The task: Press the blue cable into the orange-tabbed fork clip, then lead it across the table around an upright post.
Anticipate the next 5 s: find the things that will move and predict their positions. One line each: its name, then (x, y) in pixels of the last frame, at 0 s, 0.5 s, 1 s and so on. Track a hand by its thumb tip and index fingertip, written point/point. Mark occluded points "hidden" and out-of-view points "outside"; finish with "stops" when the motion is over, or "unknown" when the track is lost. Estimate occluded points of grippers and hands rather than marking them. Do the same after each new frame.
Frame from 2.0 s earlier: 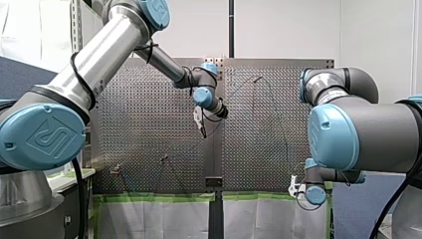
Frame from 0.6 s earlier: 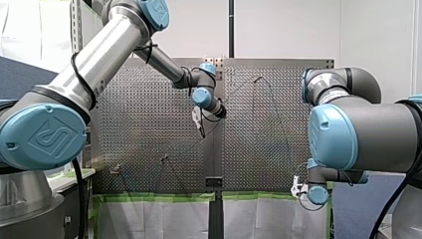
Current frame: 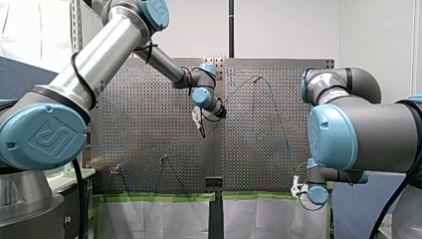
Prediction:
blue cable: (216, 127) (216, 127) (216, 127) (216, 127) (216, 127) (211, 148) (199, 203) (200, 213) stops
human hand: outside outside outside outside (278, 80)/(276, 74) (283, 87)/(278, 82) (326, 102)/(320, 98) outside outside outside outside

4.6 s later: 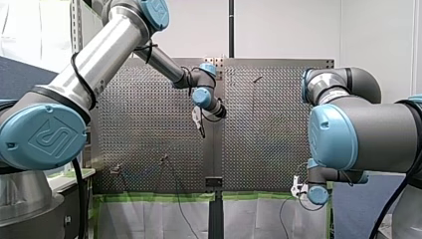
robot's left gripper: (223, 113) (223, 113) (223, 113) (223, 129) (223, 134) (223, 134) (227, 128) (231, 113) (232, 88) (227, 65) (232, 45)

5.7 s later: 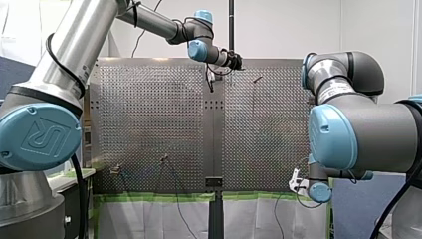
robot's left gripper: (242, 63) (243, 65) (242, 69) (239, 71) (234, 71) (228, 72) (222, 72) (219, 70) (226, 68) (233, 66) (232, 67)

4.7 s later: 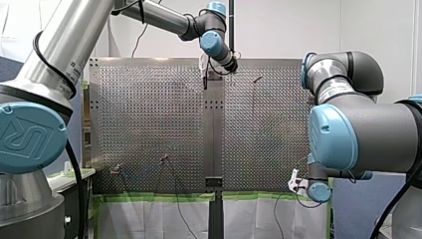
blue cable: (200, 211) (200, 211) (200, 211) (200, 211) (202, 209) (203, 207) (206, 203) (209, 199) (212, 192) (214, 184) (216, 175)
robot's left gripper: (234, 66) (232, 67) (232, 67) (231, 67) (234, 68) (237, 80) stops
robot's right gripper: (310, 189) (310, 189) (310, 189) (310, 189) (309, 186) (303, 177) (297, 157) (295, 140) (292, 126) (293, 112) (294, 95)

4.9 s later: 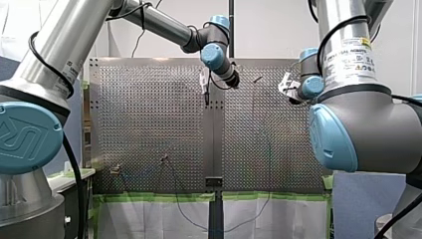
blue cable: (216, 177) (216, 168) (217, 160) (216, 152) (216, 153) (215, 153) (214, 153) (212, 152) (208, 148) (203, 146) (203, 149)
robot's left gripper: (235, 81) (243, 76) (247, 72) (259, 47) (265, 43) (255, 58) (255, 71) (247, 74) (242, 66) (227, 67) (235, 75)
robot's right gripper: (294, 98) (294, 78) (290, 58) (287, 44) (285, 44) (284, 42) (284, 42) (284, 42) (283, 42) (284, 58) (289, 70)

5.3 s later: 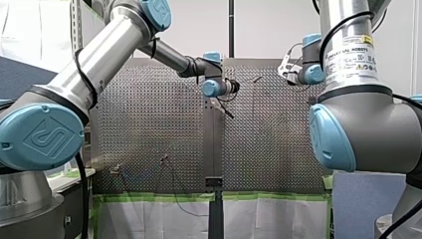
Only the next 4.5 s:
blue cable: (206, 154) (208, 154) (209, 145) (210, 140) (212, 137) (214, 135) (215, 134) stops
robot's left gripper: (237, 86) (236, 94) (231, 99) (229, 99) stops
robot's right gripper: (290, 78) (291, 99) (294, 122) (296, 139) (300, 156) (305, 169) (309, 177) (313, 182) (316, 192) (316, 200)

